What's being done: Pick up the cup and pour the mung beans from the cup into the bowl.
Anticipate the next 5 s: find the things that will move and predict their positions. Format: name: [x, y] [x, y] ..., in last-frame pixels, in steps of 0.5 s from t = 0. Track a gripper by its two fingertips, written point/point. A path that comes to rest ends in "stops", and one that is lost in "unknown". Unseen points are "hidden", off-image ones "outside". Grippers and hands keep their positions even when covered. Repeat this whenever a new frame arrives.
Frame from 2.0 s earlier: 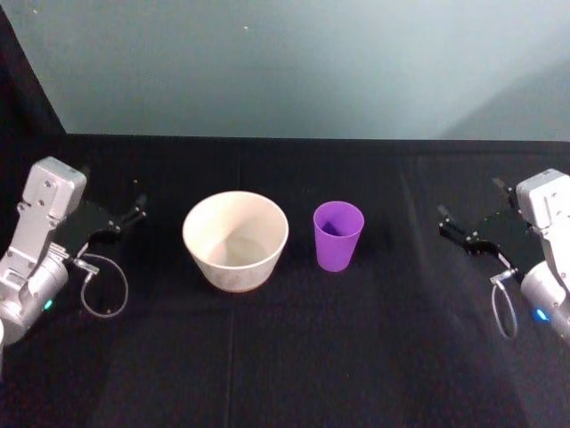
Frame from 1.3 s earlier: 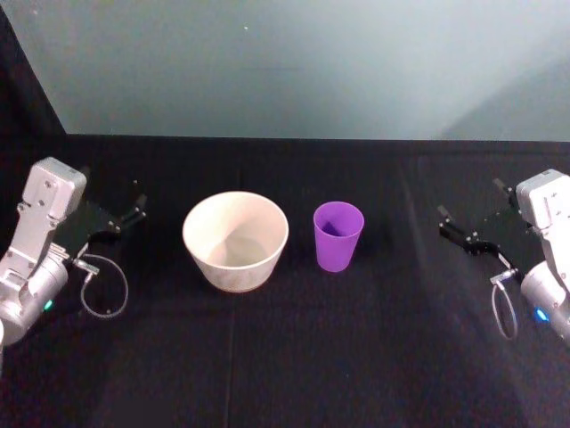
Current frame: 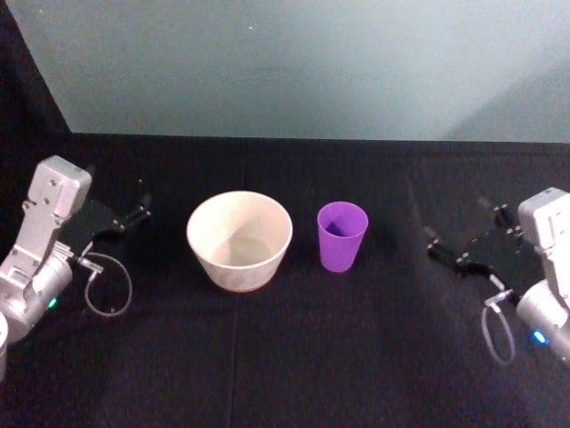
purple plastic cup: [338, 235] [338, 235] [338, 235] [339, 235] [343, 226] [350, 195] [354, 176] stops
right gripper: [427, 229]/[481, 200] [362, 258]/[410, 225] [331, 247]/[375, 216] [320, 239]/[361, 214] [324, 229]/[360, 210] [330, 197]/[368, 179] [333, 177]/[373, 159] stops

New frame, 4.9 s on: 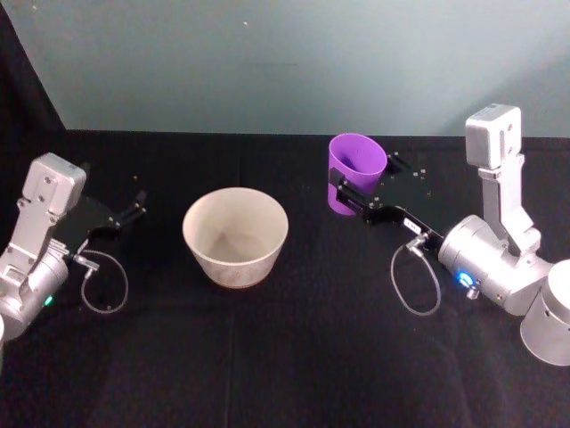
purple plastic cup: [354, 172] [354, 172] [354, 177] [358, 177] [353, 176] [330, 171] [307, 167] [269, 169] [265, 180] [270, 184] [269, 185]
mung beans: hidden hidden hidden hidden hidden hidden [310, 173] hidden hidden hidden [262, 201]
right gripper: [333, 173]/[373, 155] [333, 173]/[373, 155] [333, 177]/[373, 160] [338, 177]/[378, 160] [333, 178]/[372, 159] [311, 180]/[345, 154] [289, 182]/[317, 149] [256, 193]/[277, 145] [252, 198]/[262, 154] [257, 204]/[258, 162] [258, 206]/[253, 165]

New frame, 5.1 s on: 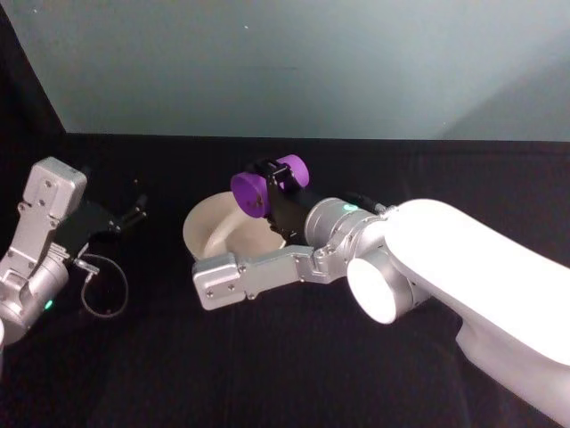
mung beans: [262, 201] [256, 203] [253, 207] [251, 209] [249, 214] [247, 219] [246, 225] [244, 231] [243, 237] stops

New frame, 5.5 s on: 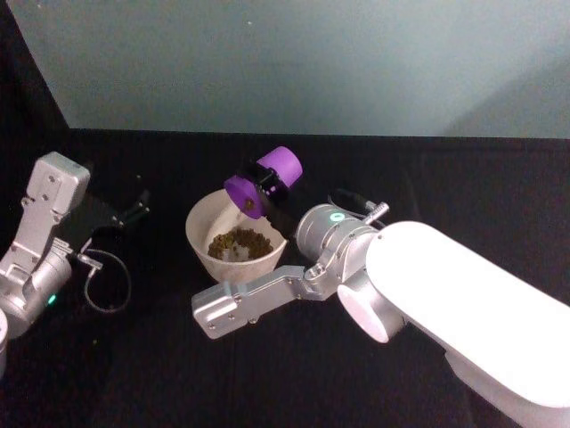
purple plastic cup: [262, 182] [254, 182] [248, 184] [272, 147] [297, 126] [314, 142] [327, 155] [331, 162] [345, 190] [344, 209] [344, 221]
right gripper: [258, 204]/[241, 169] [257, 201]/[229, 178] [255, 201]/[221, 188] [268, 164]/[262, 134] [283, 142]/[303, 101] [295, 156]/[325, 123] [304, 167]/[343, 141] [309, 173]/[347, 147] [324, 196]/[362, 174] [325, 213]/[362, 194] [325, 221]/[363, 203]

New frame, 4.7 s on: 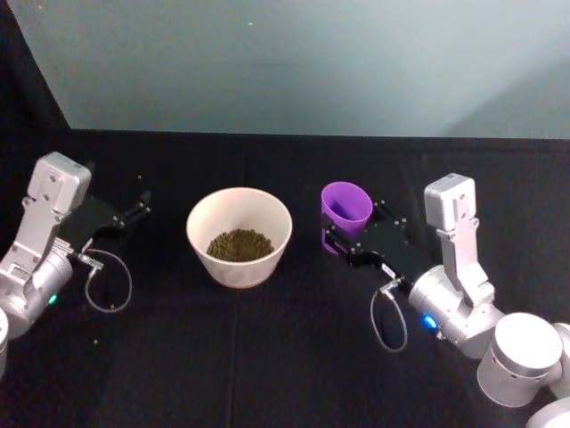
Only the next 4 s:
purple plastic cup: [344, 217] [343, 224] [341, 234] stops
right gripper: [325, 219]/[362, 202] [325, 219]/[366, 199] [325, 214]/[375, 188] [353, 164]/[408, 138] [397, 169]/[454, 146] [398, 206]/[450, 185] stops

